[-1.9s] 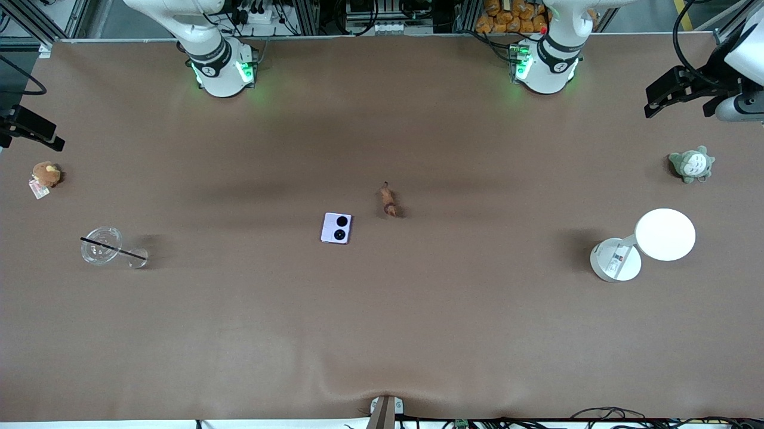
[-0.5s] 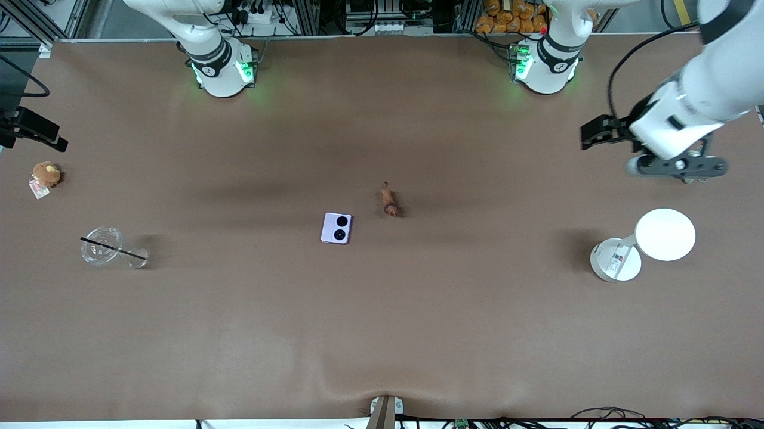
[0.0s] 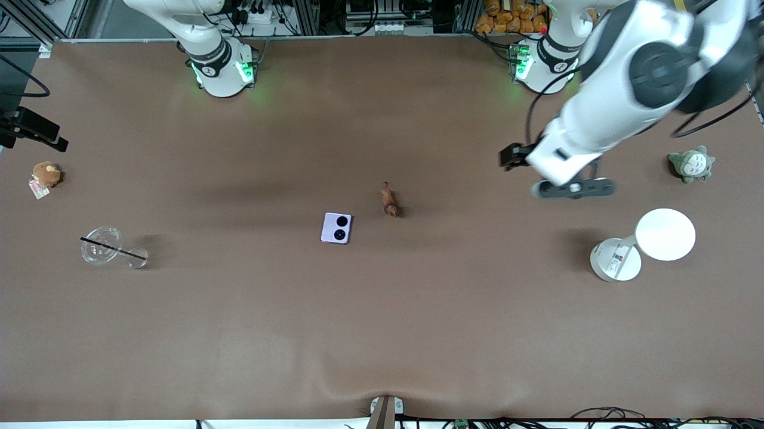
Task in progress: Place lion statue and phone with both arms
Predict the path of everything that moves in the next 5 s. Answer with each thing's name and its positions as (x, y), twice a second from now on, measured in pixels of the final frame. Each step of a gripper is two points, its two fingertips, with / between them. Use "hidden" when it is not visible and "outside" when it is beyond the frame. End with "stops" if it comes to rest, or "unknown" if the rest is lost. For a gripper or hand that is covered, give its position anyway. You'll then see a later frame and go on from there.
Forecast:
robot's left gripper: (507, 169)/(549, 167) (441, 190)/(478, 184) (397, 195)/(429, 185) (377, 198)/(405, 185) (376, 203)/(400, 191) (390, 213)/(400, 209) (427, 245)/(439, 241) (477, 267)/(489, 264) (510, 274)/(523, 272) (543, 275)/(557, 274) (565, 271)/(578, 271)
robot's right gripper: (15, 144)/(64, 147) (16, 144)/(64, 147) (16, 144)/(64, 147) (18, 144)/(66, 147) (21, 143)/(69, 146) (22, 136)/(69, 140) (47, 146)/(93, 146) (60, 155)/(106, 154) (62, 155)/(108, 155) (181, 178)/(223, 178) (264, 195)/(301, 191)

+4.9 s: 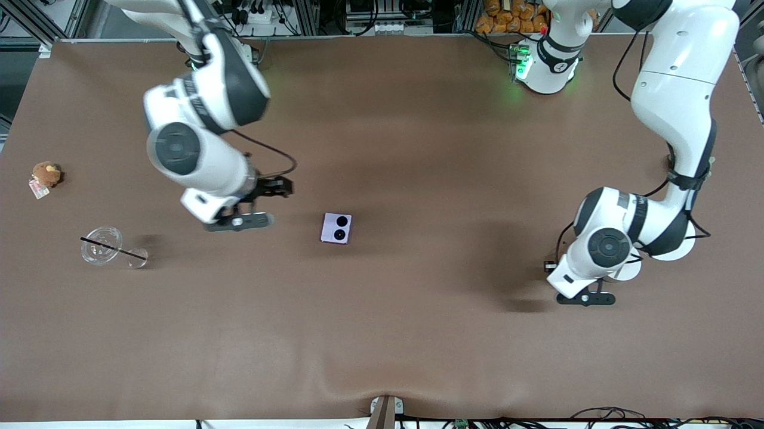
lavender flip phone: (337, 228) (337, 228) (337, 228) (337, 228) (337, 228) (337, 230) (337, 233) (296, 230) (234, 226) (181, 222) (183, 226)
robot's left gripper: (559, 273)/(572, 272) (568, 270)/(582, 270) (563, 272)/(599, 272) (574, 256)/(615, 251) (593, 225)/(638, 218) (587, 190)/(634, 186) (595, 179)/(644, 176) (608, 169)/(660, 167) (635, 153)/(688, 150) (648, 146)/(700, 141) (658, 148)/(708, 141)
robot's right gripper: (247, 196)/(284, 193) (293, 194)/(327, 193) (305, 219)/(336, 221) (317, 224)/(347, 227) (319, 224)/(349, 228) (324, 222)/(354, 226) (327, 220)/(352, 224) (307, 222)/(333, 229) (212, 222)/(238, 227) (171, 212)/(196, 214) (174, 218)/(200, 219)

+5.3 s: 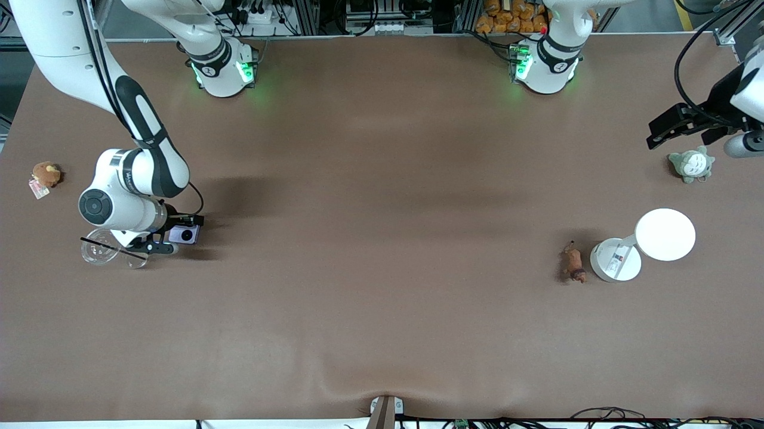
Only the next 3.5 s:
robot's right gripper: (174, 221)/(199, 222) (165, 224)/(191, 226) (164, 224)/(193, 225) (167, 222)/(197, 223) (153, 219)/(187, 218) (89, 189)/(131, 187) (21, 147)/(73, 146) (27, 136)/(78, 136)

